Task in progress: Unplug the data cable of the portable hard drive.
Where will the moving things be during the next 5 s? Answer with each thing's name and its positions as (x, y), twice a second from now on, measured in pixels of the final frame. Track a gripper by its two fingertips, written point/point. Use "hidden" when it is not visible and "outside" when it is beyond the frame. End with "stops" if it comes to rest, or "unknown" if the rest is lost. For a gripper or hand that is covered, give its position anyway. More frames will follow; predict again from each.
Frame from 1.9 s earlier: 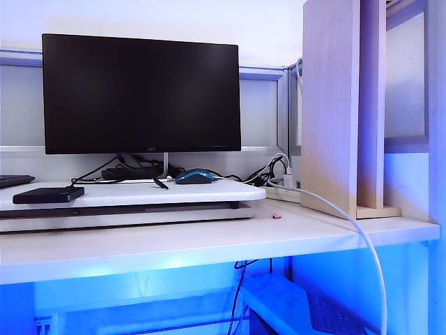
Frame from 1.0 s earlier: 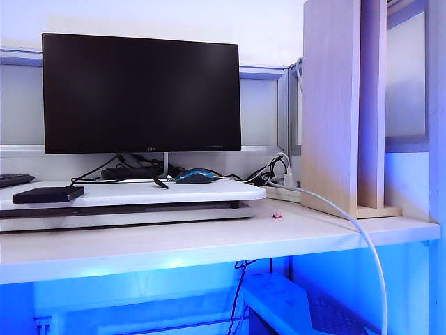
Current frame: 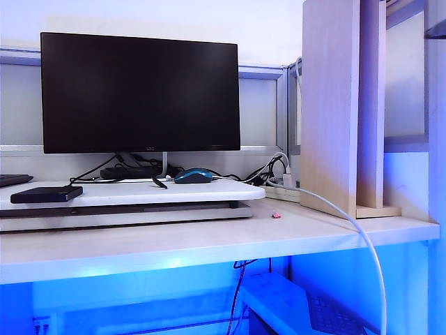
black portable hard drive: (48, 195) (48, 195) (48, 195) (48, 195) (48, 195) (48, 195) (48, 195) (48, 195) (51, 187) (60, 184) (77, 165)
black USB data cable: (119, 166) (119, 166) (119, 166) (119, 166) (119, 166) (119, 166) (119, 166) (119, 166) (120, 167) (131, 165) (156, 154)
robot's left gripper: outside (10, 173)/(31, 114) outside/(12, 141) (7, 217)/(33, 165) (10, 221)/(36, 170) (25, 220)/(48, 173) (27, 226)/(50, 180) (32, 210)/(49, 176) (46, 197)/(49, 190) (59, 190)/(61, 186) (75, 170)/(76, 166)
robot's right gripper: outside/(420, 32) (339, 2)/(378, 41) (306, 25)/(341, 62) (280, 35)/(315, 70) (272, 51)/(306, 83) (250, 49)/(283, 82) (245, 61)/(279, 93) (222, 62)/(255, 94) (221, 58)/(254, 90) (204, 54)/(234, 89) (165, 50)/(193, 87)

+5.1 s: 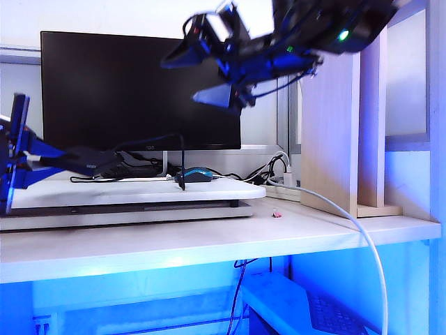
black portable hard drive: (81, 161) (89, 134) (100, 126) (108, 116) (109, 113) (108, 112) (110, 118) (115, 129) (104, 145) (73, 151) (58, 168)
black USB data cable: (163, 151) (172, 142) (178, 145) (182, 145) (187, 144) (183, 140) (183, 144) (207, 139) (240, 134) (236, 147) (233, 159)
robot's left gripper: (78, 164)/(79, 161) (85, 138)/(85, 134) (96, 133)/(96, 129) (105, 122)/(104, 118) (105, 119)/(104, 114) (104, 118)/(104, 114) (105, 126)/(105, 122) (105, 148)/(105, 144) (101, 150)/(101, 146) (70, 154)/(71, 151) (50, 183)/(52, 180)
robot's right gripper: (161, 59)/(189, 96) (140, 68)/(164, 103) (122, 82)/(146, 114) (125, 97)/(143, 119) (137, 87)/(145, 98) (138, 89)/(140, 91) (145, 96)/(146, 98) (188, 91)/(189, 93) (198, 89)/(200, 91) (196, 110)/(198, 111) (199, 145)/(201, 146)

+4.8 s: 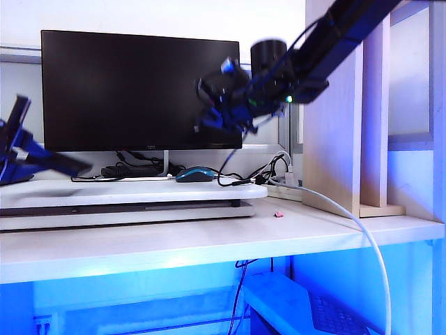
black portable hard drive: (59, 163) (57, 176) (71, 181) (85, 181) (75, 183) (67, 186) stops
black USB data cable: (231, 154) (236, 166) (255, 167) (275, 164) (276, 173) (276, 184) stops
robot's left gripper: (56, 168)/(58, 165) (48, 183)/(50, 180) (73, 184)/(77, 174) (66, 185)/(80, 160) (52, 159)/(72, 129) (77, 161)/(94, 128) (82, 157)/(97, 124) (86, 127)/(99, 97) (84, 71)/(93, 60) (53, 4)/outside outside
robot's right gripper: (197, 120)/(199, 121) (199, 156)/(210, 164) (218, 156)/(240, 176) (227, 121)/(249, 139) (229, 133)/(253, 151) (227, 150)/(252, 168) (223, 151)/(247, 170) (220, 132)/(244, 150) (225, 91)/(251, 102) (234, 27)/(259, 39) outside

